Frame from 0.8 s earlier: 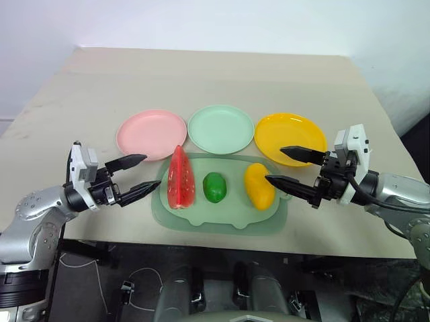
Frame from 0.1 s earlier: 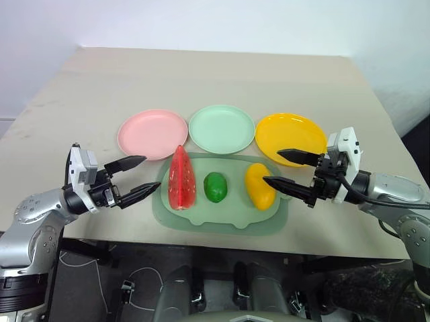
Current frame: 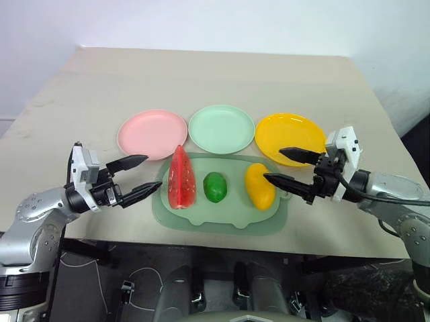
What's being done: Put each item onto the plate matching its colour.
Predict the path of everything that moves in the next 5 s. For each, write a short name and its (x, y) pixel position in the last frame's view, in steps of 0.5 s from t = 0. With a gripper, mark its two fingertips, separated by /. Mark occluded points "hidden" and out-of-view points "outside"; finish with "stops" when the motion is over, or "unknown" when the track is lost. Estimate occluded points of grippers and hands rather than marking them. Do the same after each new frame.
yellow mango: (259, 186) (259, 186) (260, 186) (261, 184) (282, 152) (294, 129) stops
right gripper: (279, 150)/(263, 174) (270, 154)/(251, 172) (266, 167)/(245, 179) (266, 171)/(244, 182) (286, 143)/(266, 152) (299, 123)/(281, 129) (300, 94)/(276, 103) (252, 144)/(236, 162) (224, 166)/(210, 184) (216, 171)/(199, 189) (218, 173)/(200, 191)

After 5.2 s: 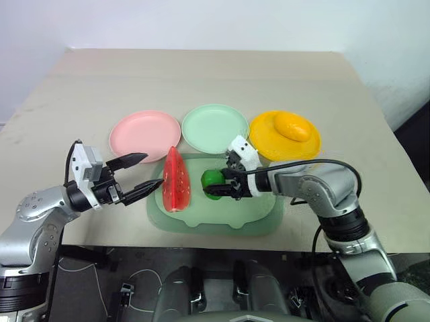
green lime: (213, 184) (217, 154) (219, 133) (220, 134) (224, 134) stops
red watermelon slice: (176, 181) (176, 181) (176, 181) (176, 181) (176, 181) (180, 180) (181, 181) (175, 181) (154, 135) (152, 127) (153, 123)
left gripper: (148, 155)/(164, 180) (146, 154)/(163, 179) (146, 153)/(163, 178) (150, 139)/(168, 162) (154, 149)/(177, 168) (163, 159)/(188, 172) (168, 166)/(190, 174) (169, 168)/(184, 174) (145, 124)/(161, 130) (142, 118)/(157, 123) (142, 116)/(167, 121)
right gripper: (220, 172)/(203, 189) (222, 145)/(206, 160) (222, 127)/(206, 139) (233, 127)/(218, 144) (251, 140)/(240, 169) (253, 138)/(240, 165) (251, 139)/(238, 165) (254, 135)/(240, 160) (250, 137)/(236, 162) (245, 136)/(230, 162) (248, 137)/(232, 162)

